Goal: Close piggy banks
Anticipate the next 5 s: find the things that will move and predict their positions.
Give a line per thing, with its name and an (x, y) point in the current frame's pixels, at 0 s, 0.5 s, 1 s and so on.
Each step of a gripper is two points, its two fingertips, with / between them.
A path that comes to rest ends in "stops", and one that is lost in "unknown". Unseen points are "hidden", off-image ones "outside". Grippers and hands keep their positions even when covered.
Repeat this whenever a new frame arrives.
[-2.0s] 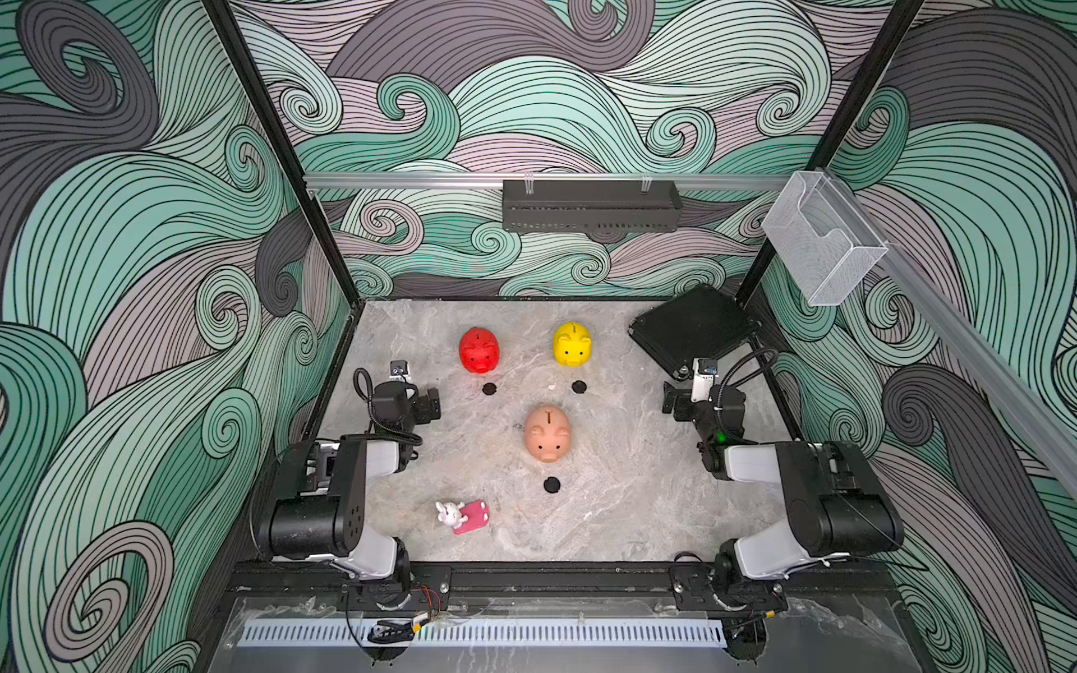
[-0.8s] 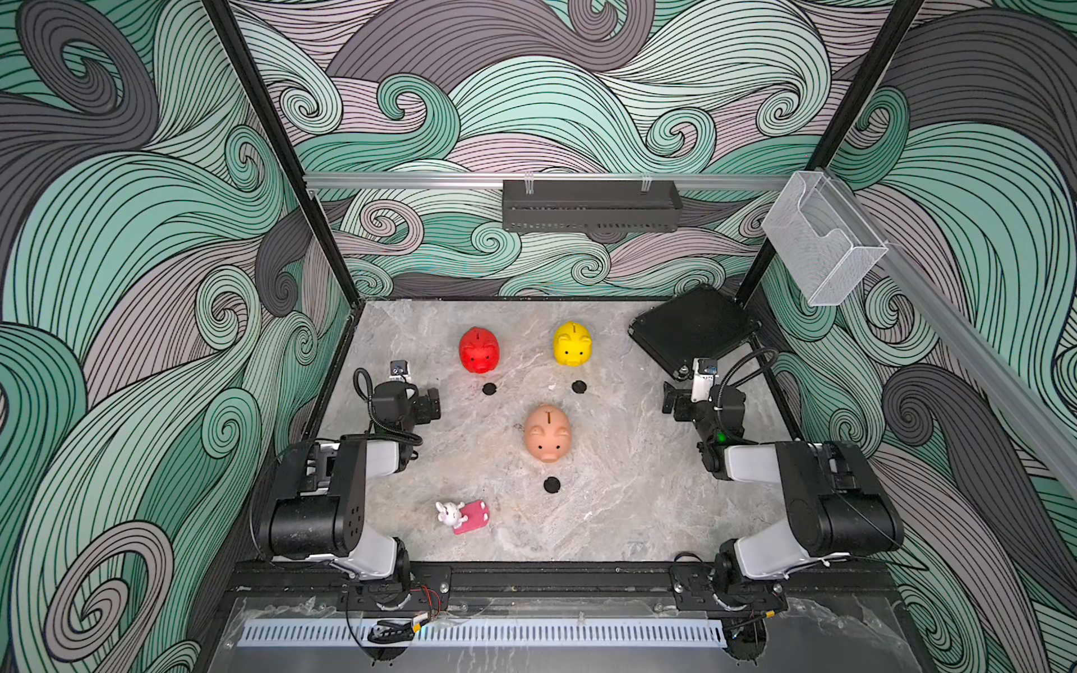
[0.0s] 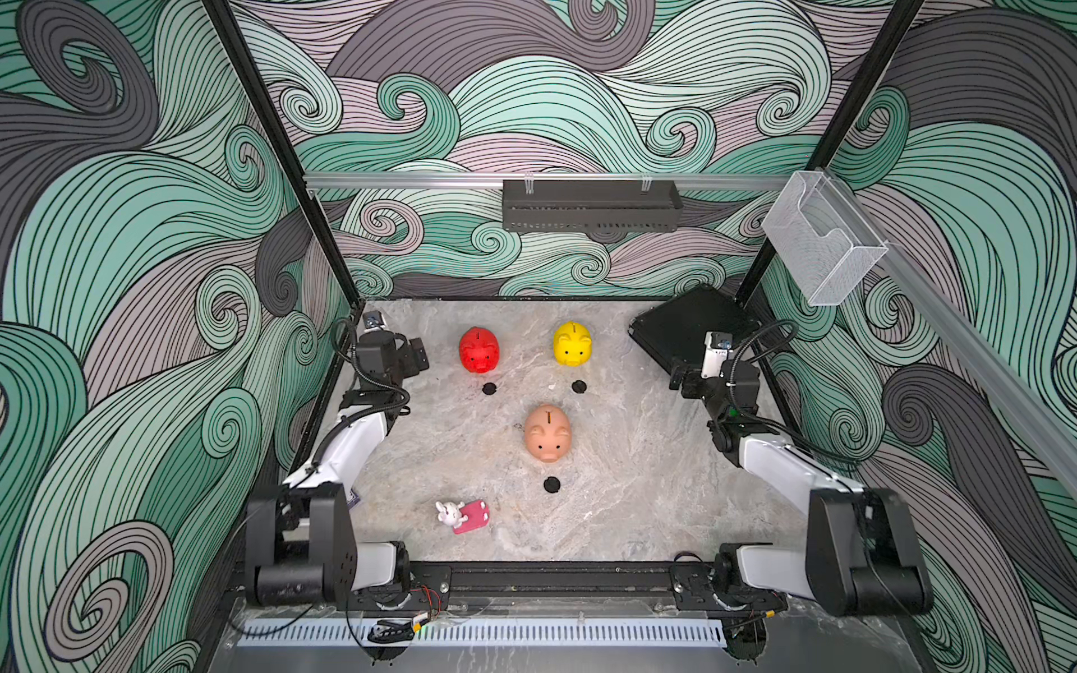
robot's left gripper: (374, 355)/(415, 344) (433, 399)/(468, 379) (485, 450)/(521, 434) (499, 461)/(534, 449) (512, 440)/(546, 432) (518, 440)/(546, 435) (523, 439)/(548, 435) (526, 438)/(546, 434) (529, 436)/(543, 433) (529, 436)/(539, 432) (525, 434)/(535, 430)
robot's right gripper: (673, 360)/(714, 361) (664, 378)/(699, 394) (652, 448)/(679, 464) (626, 452)/(647, 467) (603, 437)/(624, 451) (587, 426)/(607, 438) (585, 425)/(604, 436) (585, 426)/(604, 437) stops

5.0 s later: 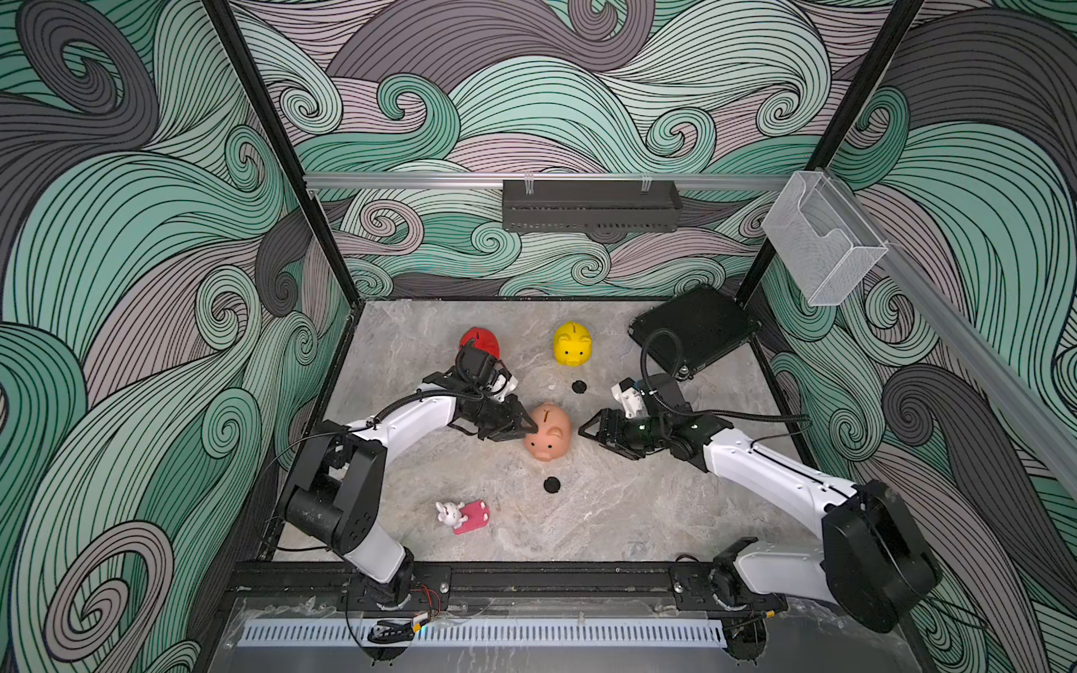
robot's left gripper: (525, 434)/(535, 430) (522, 432)/(530, 428) (518, 431)/(526, 426) (515, 430)/(523, 425) (513, 429)/(521, 424) (508, 434)/(516, 429) stops
robot's right gripper: (579, 432)/(599, 443) (574, 430)/(593, 440) (570, 433)/(590, 442) (565, 431)/(585, 440) (559, 427)/(578, 436) (555, 421)/(574, 430) (555, 424)/(574, 433) (553, 418)/(572, 425) (547, 399)/(566, 403) (540, 397)/(558, 399) (532, 397)/(547, 399)

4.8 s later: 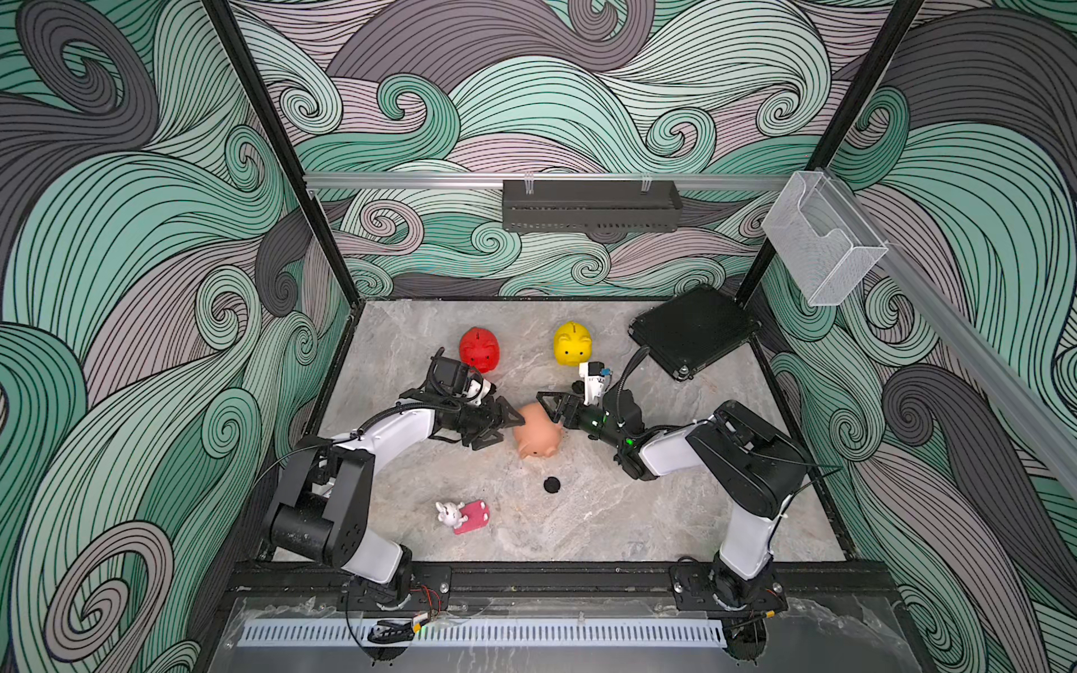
robot's right gripper: (538, 395)/(554, 398) (530, 401)/(545, 404) (529, 399)/(543, 403) (526, 391)/(541, 396) (523, 393)/(539, 399) (518, 396)/(535, 402) (512, 402)/(531, 408) (509, 406)/(529, 411) (504, 408)/(525, 413) (500, 402)/(521, 405) (534, 402)/(558, 401)

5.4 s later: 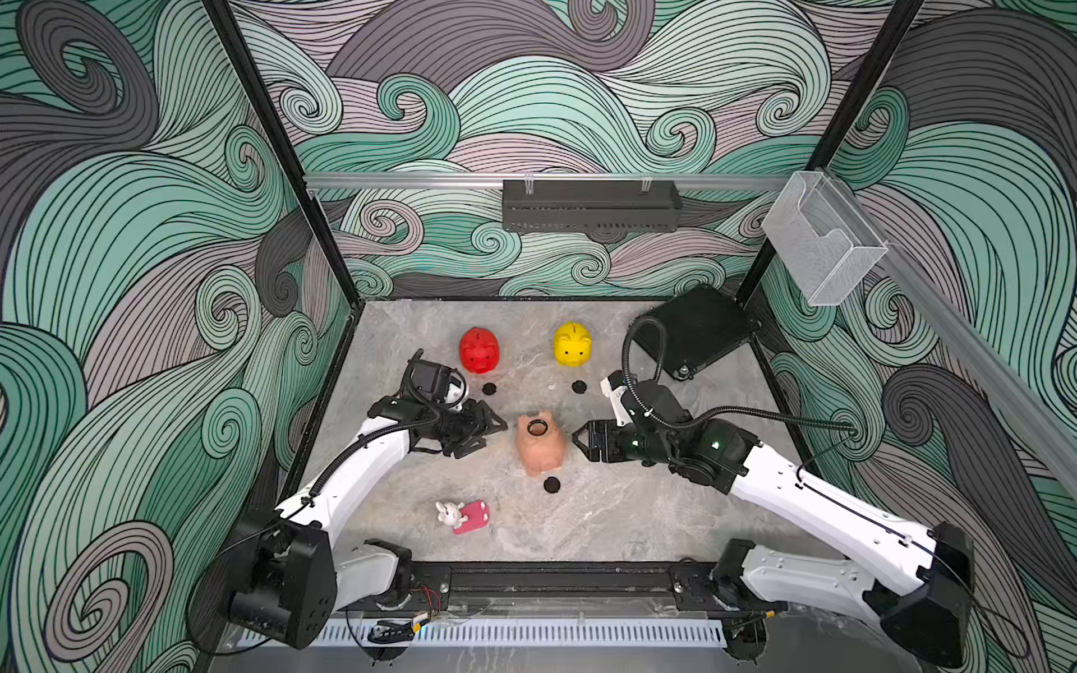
robot's left gripper: (486, 443)/(505, 426) (495, 449)/(515, 434) (505, 449)/(526, 437) (508, 463)/(539, 452) (516, 471)/(554, 465) (515, 468)/(554, 462) (513, 467)/(552, 463) (494, 468)/(534, 468) (488, 463)/(529, 462) (499, 463)/(538, 461) (499, 465)/(538, 463)
robot's right gripper: (573, 437)/(601, 435) (558, 413)/(587, 413) (535, 400)/(563, 400) (529, 401)/(556, 401) (529, 402)/(555, 404) (529, 401)/(555, 404) (530, 401)/(556, 404) (532, 400)/(558, 403) (528, 394)/(554, 396) (519, 398)/(544, 400) (517, 400)/(543, 400)

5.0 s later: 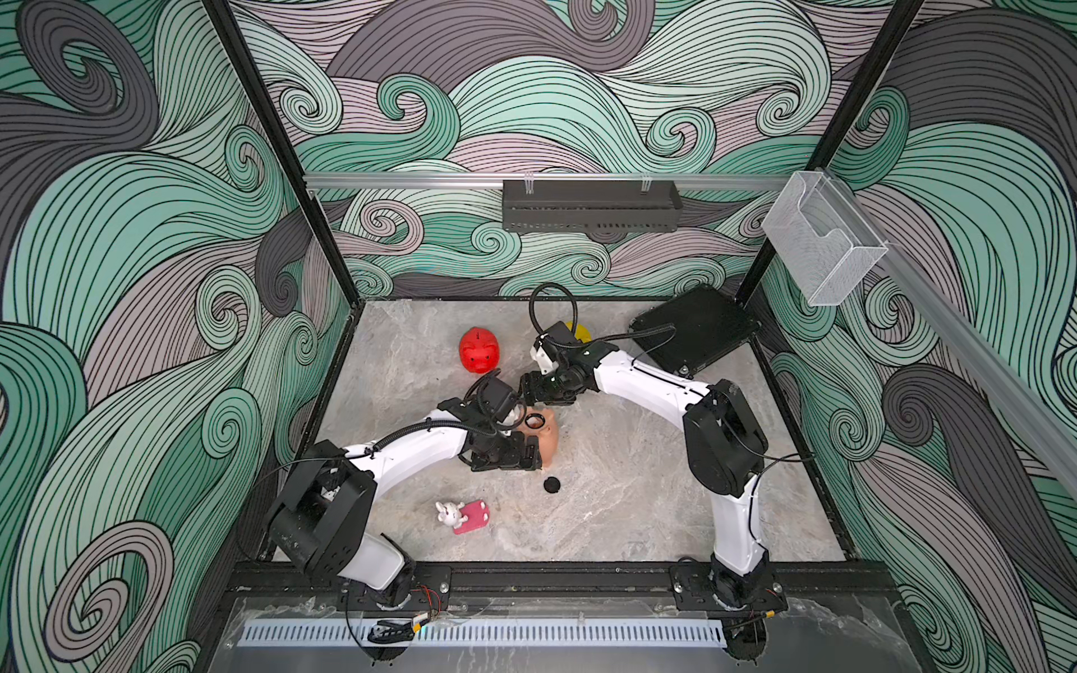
robot's left gripper: (499, 465)/(538, 463) (494, 464)/(533, 462) (483, 468)/(523, 465) (487, 466)/(526, 463) (487, 470)/(525, 467) (479, 466)/(518, 463) (477, 473)/(516, 465) (488, 467)/(525, 458) (481, 460)/(519, 452) (474, 450)/(512, 441) (469, 450)/(507, 440)
robot's right gripper: (517, 400)/(543, 400) (523, 407)/(548, 406) (527, 401)/(552, 401) (523, 396)/(548, 396) (530, 404)/(555, 402) (536, 405)/(562, 403) (538, 392)/(563, 392) (538, 399)/(562, 398) (544, 402)/(569, 401) (550, 406)/(575, 406) (556, 410)/(581, 410)

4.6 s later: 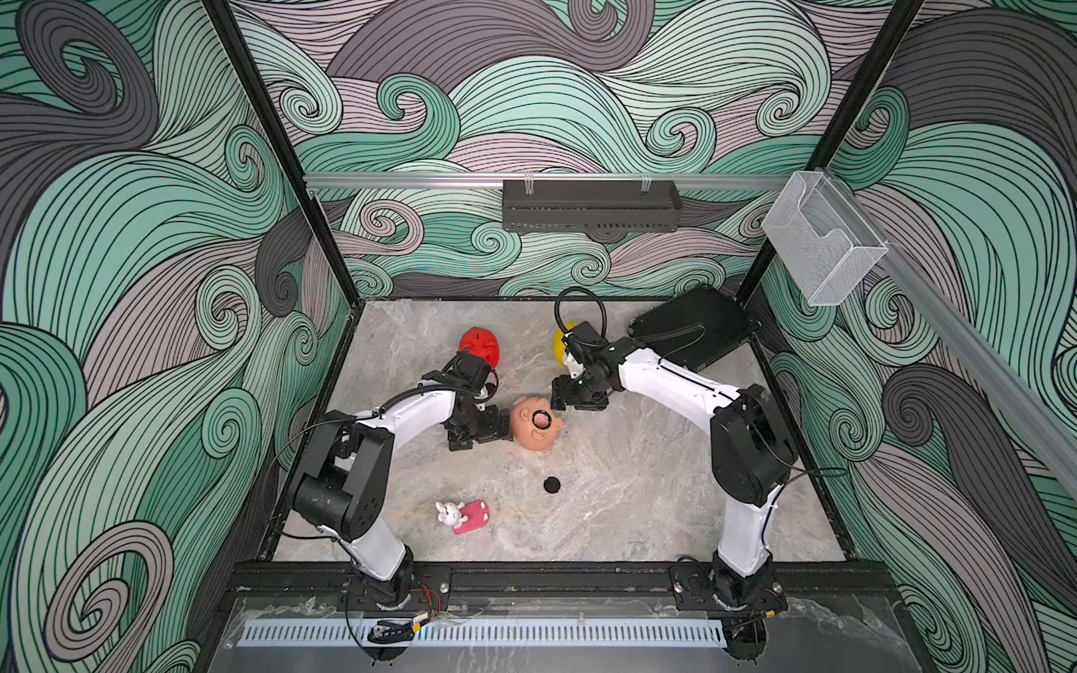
robot's left gripper: (474, 447)/(511, 438) (467, 455)/(504, 445) (473, 458)/(507, 447) (478, 444)/(509, 434) (478, 432)/(509, 423) (475, 424)/(507, 415) (467, 417)/(500, 405) (450, 421)/(486, 408) (438, 437)/(473, 423) (428, 437)/(464, 422) (429, 437)/(463, 421)
robot's right gripper: (551, 407)/(576, 407) (556, 411)/(582, 411) (557, 414)/(582, 414) (557, 419)/(581, 419) (555, 412)/(580, 413) (554, 407)/(578, 408) (560, 399)/(585, 401) (579, 415)/(601, 417) (568, 449)/(580, 450) (551, 468)/(557, 468) (547, 473)/(554, 472)

